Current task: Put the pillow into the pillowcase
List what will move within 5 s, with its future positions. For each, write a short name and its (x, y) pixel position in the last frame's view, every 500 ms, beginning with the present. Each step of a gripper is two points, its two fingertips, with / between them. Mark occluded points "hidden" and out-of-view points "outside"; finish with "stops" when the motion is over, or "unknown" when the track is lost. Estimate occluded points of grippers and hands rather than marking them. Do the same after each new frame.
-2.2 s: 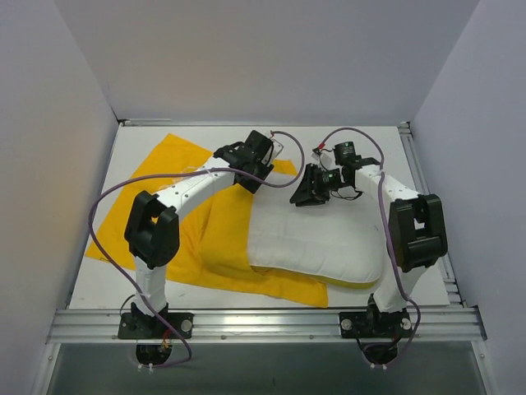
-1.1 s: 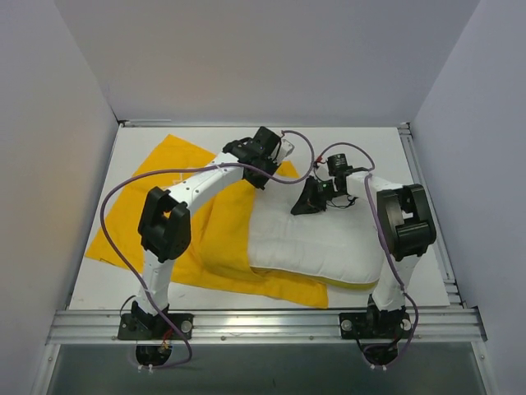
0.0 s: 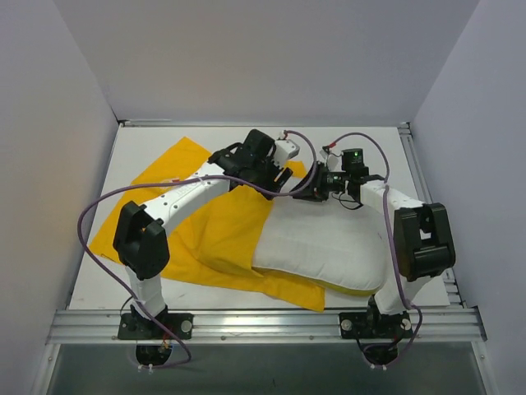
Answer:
white pillow: (294, 233) (294, 235) (296, 235) (302, 229) (302, 229) (303, 229) (306, 229) (307, 229) (306, 229) (297, 230) (285, 233)
yellow pillowcase: (204, 225) (203, 226) (229, 227) (227, 221) (228, 215) (228, 214) (232, 218) (231, 219) (227, 220) (220, 221) (216, 218)
robot's left gripper: (263, 180)/(277, 194) (266, 203)/(267, 204) (320, 210)/(320, 210) (258, 183)/(270, 193) (259, 227)/(273, 244) (288, 243)/(288, 243) (288, 238)/(295, 246) (259, 159)/(277, 173) (277, 159)/(292, 169) (293, 174)/(293, 174) (313, 185)/(313, 185)
robot's right gripper: (291, 193)/(294, 196) (281, 204)/(282, 205) (279, 203)/(280, 204) (293, 190)/(297, 197) (303, 230)/(305, 232) (299, 236)/(300, 237) (301, 231)/(304, 234) (331, 201)/(346, 201) (356, 188)/(375, 197) (347, 199)/(349, 200) (336, 204)/(338, 205)

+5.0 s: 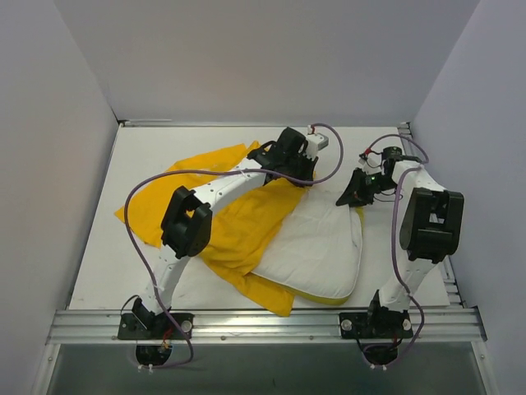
white pillow: (285, 233) (277, 237) (273, 242) (271, 243) (274, 236) (275, 234) (275, 234) (277, 232) (274, 198) (276, 203) (275, 207)
yellow pillowcase: (216, 218) (201, 223) (197, 222) (201, 219) (222, 203) (215, 204) (215, 204) (215, 203) (210, 173) (213, 174) (215, 184)
robot's left gripper: (313, 185)/(313, 185) (285, 160)/(299, 171) (279, 171)/(292, 184) (307, 196)/(307, 196) (327, 189)/(334, 195) (228, 182)/(242, 196) (183, 205)/(201, 217) (175, 203)/(193, 215) (195, 240)/(196, 268) (224, 243)/(212, 265) (270, 251)/(270, 251)
robot's right gripper: (336, 204)/(338, 205) (331, 209)/(333, 210) (329, 218)/(331, 219) (326, 220)/(328, 221) (333, 218)/(335, 219) (315, 219)/(333, 214) (284, 287)/(291, 255) (275, 283)/(277, 277) (267, 210)/(269, 208) (267, 221)/(269, 219) (255, 214)/(257, 213)

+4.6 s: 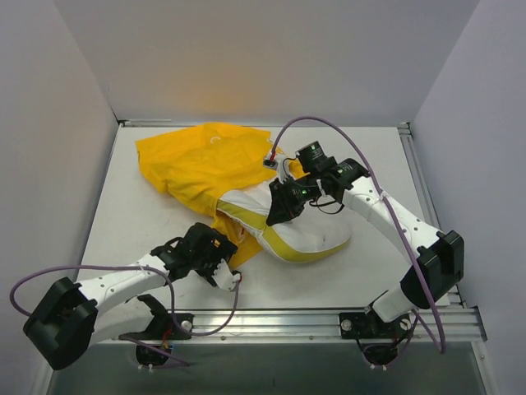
white pillow: (276, 204) (275, 207) (276, 238) (274, 237) (274, 236) (272, 236) (268, 243) (257, 263) (255, 264) (252, 266) (239, 275)
yellow pillowcase: (214, 174) (215, 186) (212, 208) (212, 205) (212, 203) (212, 203) (214, 211) (203, 233) (200, 233) (197, 233) (194, 235)
robot's left gripper: (226, 238)/(214, 259) (274, 260)/(274, 260) (263, 284)/(254, 300) (220, 210)/(228, 222) (249, 199)/(258, 211) (265, 198)/(265, 198) (301, 215)/(301, 215) (262, 205)/(266, 221) (301, 213)/(293, 239) (289, 238)/(287, 240) (276, 246)/(276, 247)
robot's right gripper: (268, 223)/(269, 221) (251, 213)/(252, 212) (245, 262)/(247, 262) (252, 242)/(261, 239) (303, 214)/(317, 214) (303, 217)/(305, 217) (298, 213)/(299, 214) (286, 225)/(294, 229) (299, 177)/(316, 178) (273, 203)/(291, 196) (271, 209)/(291, 198)

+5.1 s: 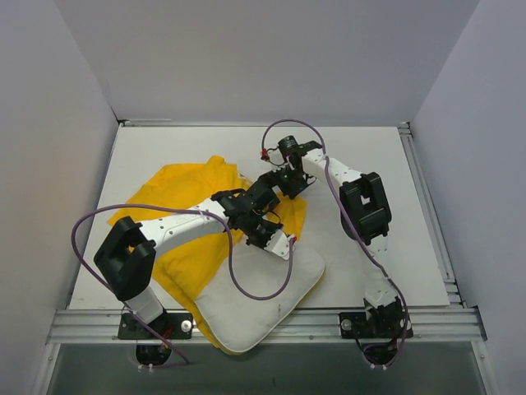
white pillow: (237, 276) (237, 276) (235, 243) (248, 191) (250, 196) (224, 215) (210, 233) (228, 237) (261, 232) (273, 240) (269, 231)
yellow pillowcase: (193, 235) (193, 235) (226, 212) (266, 181) (271, 179) (261, 196) (246, 202) (252, 203) (251, 197) (236, 210) (212, 215)
robot's left gripper: (276, 247)/(275, 248) (276, 248)/(275, 248) (267, 239)/(267, 240) (258, 198)/(258, 198) (262, 199)/(262, 199) (236, 231)/(236, 231) (216, 247)/(216, 247) (250, 251)/(250, 251) (297, 226)/(297, 226) (301, 201)/(302, 201) (265, 172)/(280, 178)
robot's right gripper: (271, 209)/(292, 198) (275, 202)/(294, 189) (294, 223)/(295, 222) (321, 236)/(322, 235) (296, 235)/(297, 235) (294, 255)/(299, 256) (325, 177)/(336, 178) (312, 171)/(330, 173) (354, 195)/(378, 200) (355, 219)/(375, 227) (322, 211)/(341, 223)

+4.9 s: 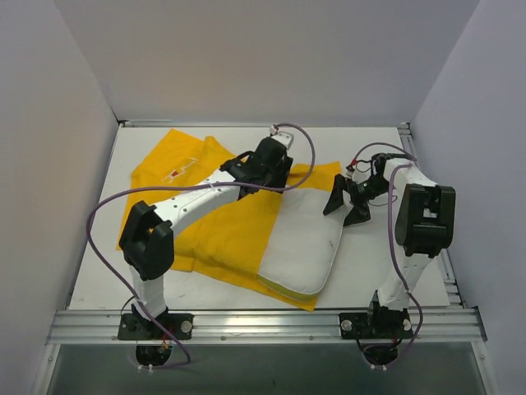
white pillow: (270, 231) (264, 231) (263, 231) (257, 225) (255, 222) (249, 230) (250, 223) (247, 223) (246, 223) (250, 202) (252, 187)
yellow pillowcase: (213, 215) (208, 214) (207, 214) (214, 212) (213, 209) (204, 212) (219, 211) (206, 219) (203, 221) (209, 199) (214, 184)
robot's left gripper: (269, 179)/(283, 184) (279, 174)/(291, 182) (273, 175)/(275, 176) (318, 188)/(318, 188) (272, 171)/(288, 180) (250, 197)/(262, 209) (305, 196)/(305, 196) (268, 191)/(270, 193) (235, 194)/(248, 210) (224, 226)/(228, 230) (232, 184)/(246, 196)
robot's right gripper: (323, 213)/(343, 224) (320, 220)/(322, 220) (319, 221)/(321, 222) (308, 205)/(310, 207) (307, 201)/(313, 206) (303, 219)/(317, 228) (295, 203)/(296, 205) (299, 188)/(312, 203) (312, 224)/(331, 229) (302, 230)/(304, 231) (305, 208)/(319, 219)

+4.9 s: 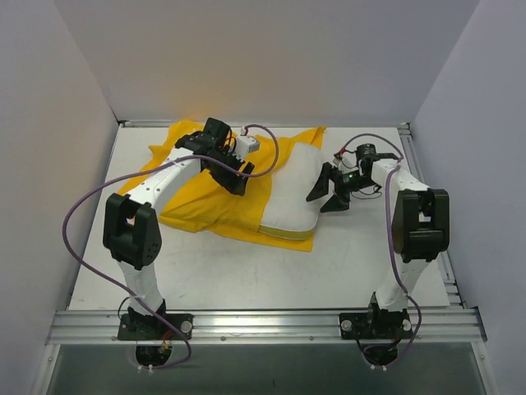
white pillow: (253, 188) (248, 186) (243, 185) (220, 205) (209, 221) (208, 223) (207, 222) (206, 220) (202, 219) (203, 217) (197, 217)
yellow pillowcase: (214, 184) (218, 184) (222, 184) (195, 210) (180, 231) (175, 235) (175, 235) (174, 235) (182, 230) (182, 230) (188, 230)
robot's left gripper: (231, 182)/(244, 193) (252, 205)/(263, 215) (272, 209)/(272, 209) (278, 207)/(278, 207) (255, 216)/(258, 231) (254, 228)/(258, 249) (253, 220)/(253, 220) (254, 219)/(254, 219) (245, 229)/(245, 229) (246, 210)/(248, 225) (267, 224)/(268, 227)
robot's right gripper: (307, 200)/(320, 210) (300, 218)/(307, 222) (293, 213)/(294, 214) (273, 195)/(274, 197) (267, 215)/(268, 217) (269, 219)/(270, 222) (288, 219)/(306, 224) (273, 238)/(284, 242) (306, 216)/(307, 217) (303, 234)/(304, 235) (312, 228)/(313, 229)

